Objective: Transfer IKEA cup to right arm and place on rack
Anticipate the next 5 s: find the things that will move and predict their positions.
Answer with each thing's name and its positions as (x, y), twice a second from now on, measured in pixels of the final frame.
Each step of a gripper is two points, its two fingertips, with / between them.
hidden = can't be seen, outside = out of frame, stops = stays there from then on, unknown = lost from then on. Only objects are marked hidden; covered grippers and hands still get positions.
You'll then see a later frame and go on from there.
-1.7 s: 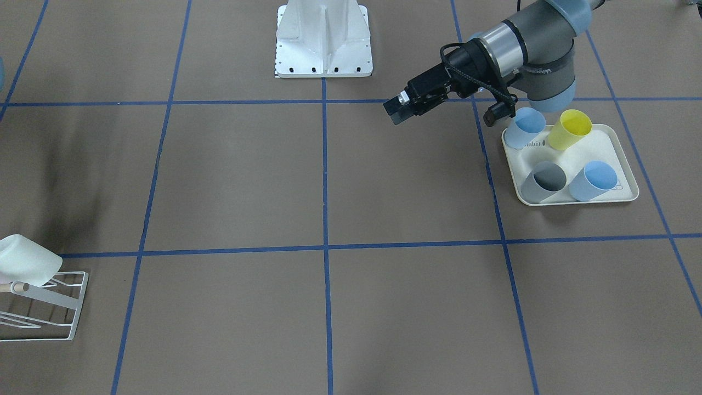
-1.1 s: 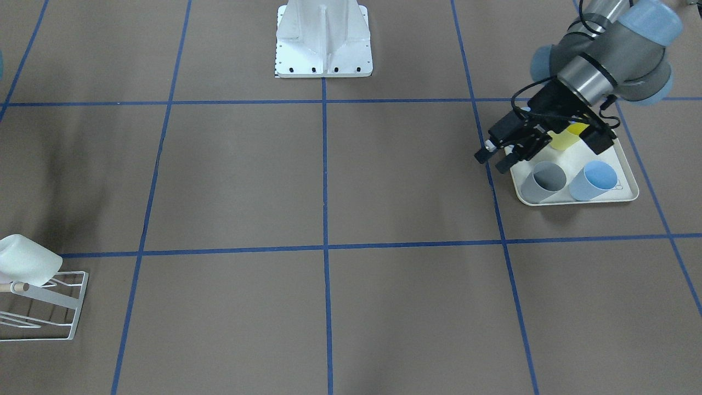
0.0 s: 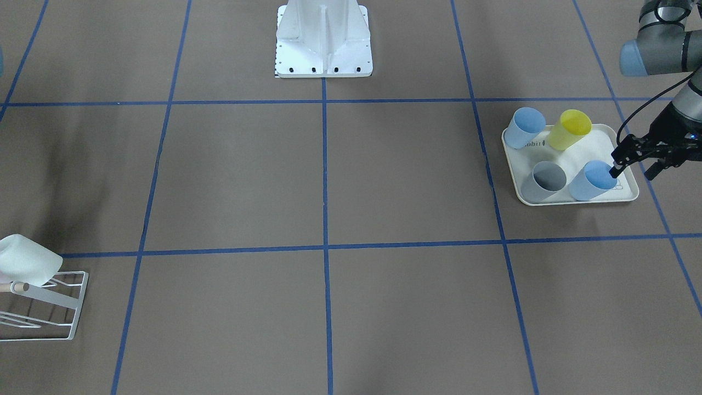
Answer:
light blue cup: (593, 181) (593, 181) (593, 180) (592, 180) (589, 179) (586, 178) (508, 158) (399, 129) (332, 85) (298, 51) (295, 43)
robot's left gripper: (646, 179)/(612, 176) (638, 182)/(609, 182) (619, 181)/(603, 180) (606, 176)/(605, 176) (628, 174)/(627, 174) (617, 174)/(616, 174) (541, 162)/(540, 162) (422, 131)/(422, 131) (338, 79)/(338, 79) (316, 47)/(316, 47) (314, 38)/(314, 38)
robot's right gripper: outside outside outside outside (14, 208)/outside (47, 192)/(1, 209) (99, 167)/(71, 186) (155, 142)/(144, 160) (187, 114)/(184, 132) (204, 75)/(211, 96) (220, 38)/(233, 67)

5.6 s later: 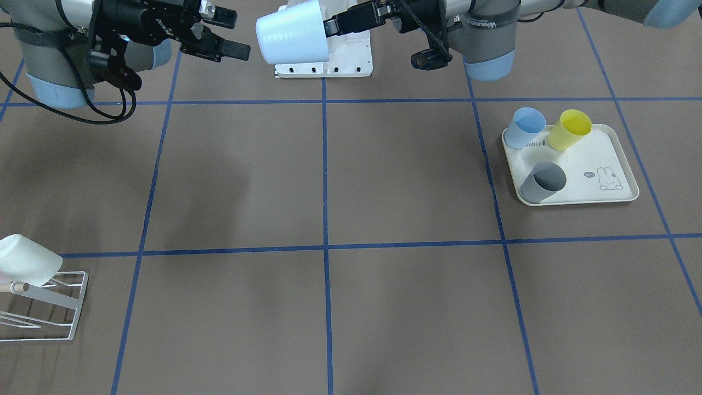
light blue cup: (293, 34) (285, 29) (278, 24) (274, 21) (273, 21) (268, 24) (246, 41) (157, 127) (111, 172) hidden hidden
robot's left gripper: (309, 34)/(309, 34) (300, 26)/(300, 25) (294, 19)/(294, 19) (291, 18)/(291, 17) (291, 17)/(291, 17) (291, 15)/(291, 14) (309, 27)/(311, 23) (321, 48)/(323, 42) (322, 65)/(322, 62) (323, 73)/(323, 71) (323, 75)/(322, 73)
robot's right gripper: (236, 21)/(249, 53) (245, 15)/(259, 47) (247, 14)/(261, 47) (252, 11)/(265, 44) (257, 12)/(269, 42) (262, 15)/(271, 38) (237, 36)/(247, 60) (160, 124)/(159, 144) (41, 191)/(21, 204) outside outside

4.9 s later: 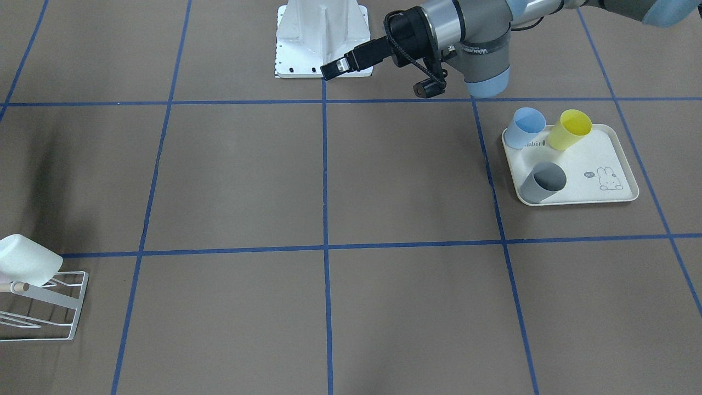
robot's left gripper: (324, 75)/(323, 73) (322, 78)/(320, 76) (321, 78)/(319, 76) (321, 77)/(319, 76) (321, 78)/(320, 76) (331, 89)/(326, 78) (368, 121)/(357, 101) (384, 136)/(372, 119) (418, 159)/(402, 143) (495, 193)/(470, 179) (586, 220)/(555, 210)

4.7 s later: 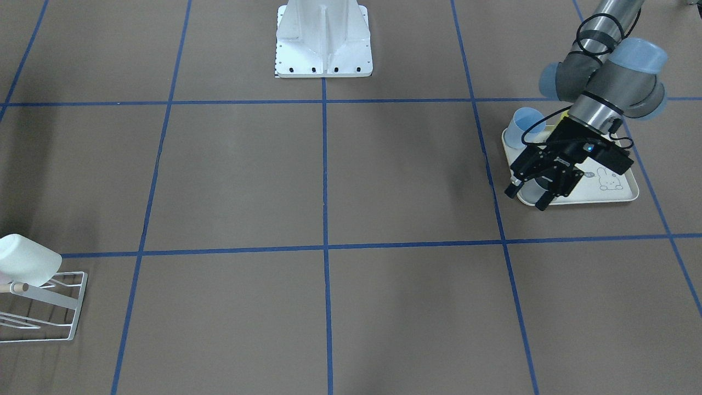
yellow cup: (569, 129) (569, 129) (569, 129) (569, 129) (569, 129) (569, 129) (569, 129) (574, 128) (589, 123) (564, 149) (527, 168)
robot's left gripper: (537, 209)/(509, 197) (630, 225)/(596, 216) (690, 215)/(652, 208) (675, 157)/(643, 153) (618, 135)/(591, 133) (600, 126)/(573, 124) (593, 123)/(571, 122) (581, 124)/(578, 124) (599, 119)/(598, 119) (602, 148)/(602, 148) (525, 164)/(524, 164)
robot's right gripper: outside outside outside outside outside outside outside outside outside (62, 177)/(15, 196) (157, 164)/(125, 179)

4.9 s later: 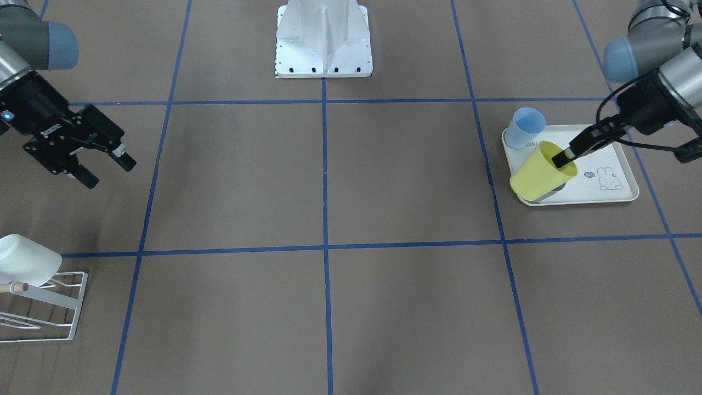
yellow cup: (542, 171) (480, 160) (417, 148) (355, 137) (340, 124) (328, 111) (318, 99) (316, 92) (295, 111) (267, 140) (239, 168)
robot's left gripper: (555, 164)/(554, 164) (432, 160)/(431, 160) (378, 142)/(378, 142) (360, 128)/(360, 127) (354, 119)/(354, 119) (338, 105)/(338, 105) (329, 91)/(328, 91) (327, 84)/(327, 84) (326, 83)/(326, 83) (337, 82)/(334, 79) (351, 95)/(350, 92)
robot's right gripper: (133, 168)/(99, 185) (215, 147)/(193, 155) (269, 125)/(262, 129) (291, 104)/(292, 108) (300, 99)/(304, 102) (303, 98)/(307, 102) (302, 101)/(306, 104) (303, 102)/(307, 104) (306, 104)/(309, 106) (302, 106)/(306, 109) (253, 160)/(245, 169)

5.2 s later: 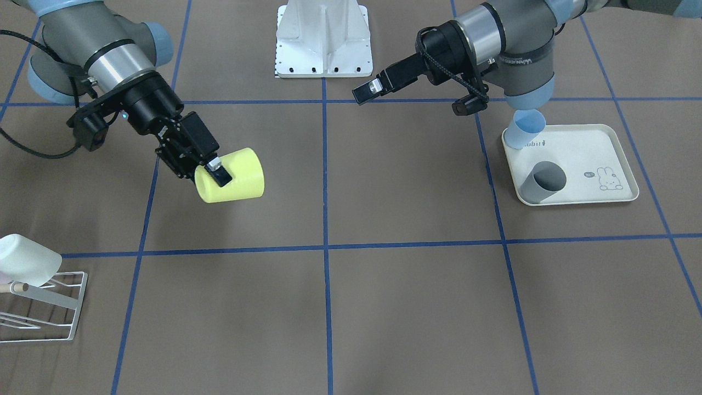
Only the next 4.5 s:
yellow cup: (230, 177) (87, 238) (45, 273) (17, 304) (0, 324) (0, 324) (3, 327) (7, 330) (11, 325) (10, 326)
robot's left gripper: (356, 100)/(354, 96) (360, 110)/(359, 108) (363, 118)/(361, 118) (363, 121)/(361, 122) (363, 121)/(361, 122) (363, 121)/(361, 122) (363, 122)/(361, 123) (386, 132)/(382, 129) (468, 161)/(457, 151) (546, 191)/(521, 177)
robot's right gripper: (226, 184)/(212, 193) (92, 247)/(61, 250) outside outside outside outside outside outside outside (44, 280)/outside

